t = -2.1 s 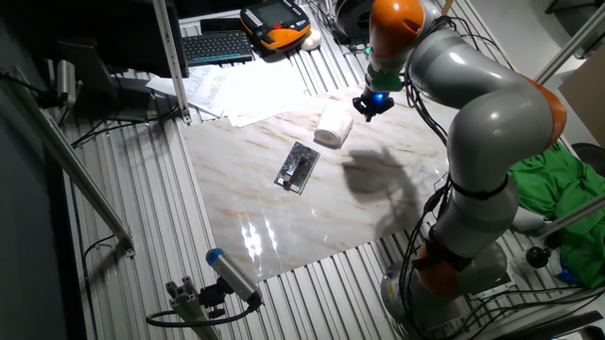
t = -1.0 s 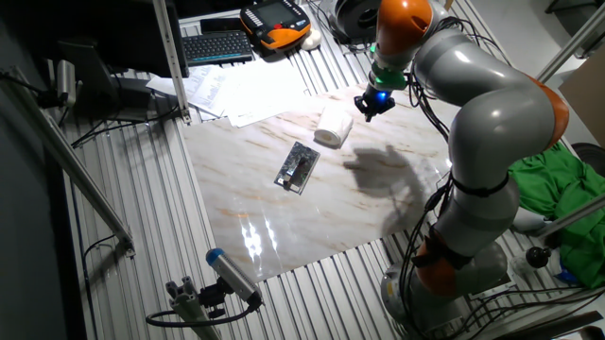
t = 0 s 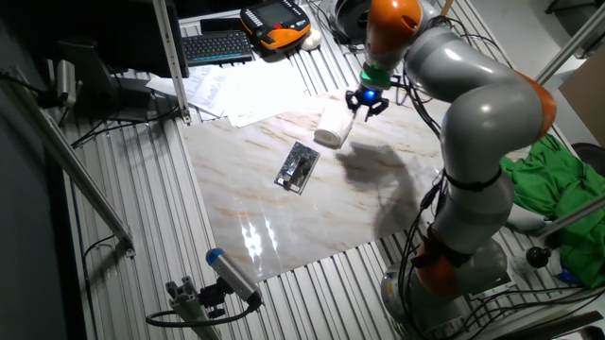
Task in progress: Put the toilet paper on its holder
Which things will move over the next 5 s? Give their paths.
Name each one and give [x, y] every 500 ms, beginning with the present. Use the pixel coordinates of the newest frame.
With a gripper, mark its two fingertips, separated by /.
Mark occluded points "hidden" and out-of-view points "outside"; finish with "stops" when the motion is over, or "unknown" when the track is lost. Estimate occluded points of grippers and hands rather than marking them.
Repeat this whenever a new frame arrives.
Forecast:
gripper: [352, 119]/[363, 121] [335, 113]/[355, 120] [326, 113]/[349, 122] [322, 114]/[345, 123] [321, 114]/[345, 123] [321, 113]/[344, 122] [319, 112]/[341, 121] [319, 114]/[341, 123] [320, 116]/[339, 124] [321, 118]/[337, 124] [322, 118]/[331, 121]

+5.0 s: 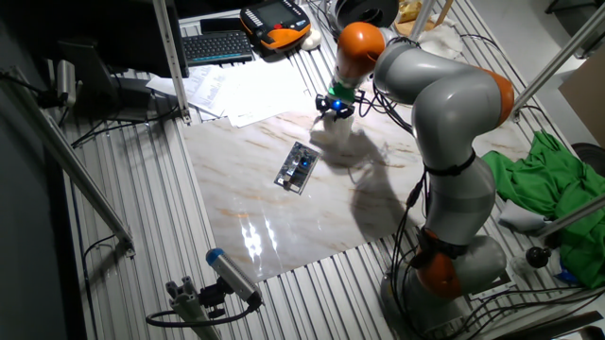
white toilet paper roll: [329, 127] [327, 127] [327, 128] [327, 128] [327, 129] [327, 129] [327, 130] [325, 131] [322, 134] [320, 138] [320, 139]
gripper: [322, 118]/[331, 121] [322, 118]/[330, 121] [323, 119]/[330, 122] [323, 118]/[331, 122] [323, 119]/[330, 122] [323, 118]/[330, 122] [323, 118]/[330, 122] [321, 120]/[328, 124] [318, 125]/[325, 129] stops

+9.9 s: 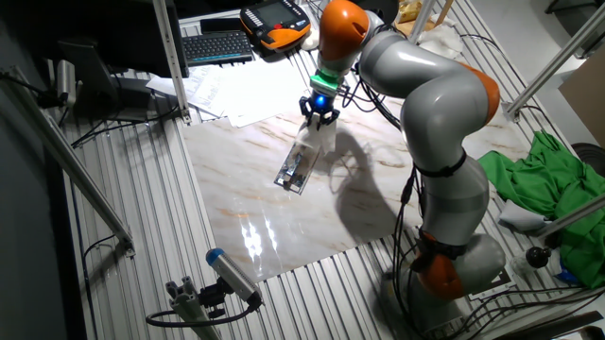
white toilet paper roll: [313, 137] [309, 141] [306, 146] [303, 150] [301, 155] [299, 158] stops
gripper: [308, 127]/[316, 130] [305, 130]/[313, 133] [302, 134]/[309, 138] [298, 139]/[306, 143] [296, 143]/[304, 147] [294, 147]/[302, 151] [292, 151]/[300, 154] [291, 148]/[301, 153] [293, 142]/[307, 148] [304, 131]/[314, 134] [319, 124]/[320, 124]

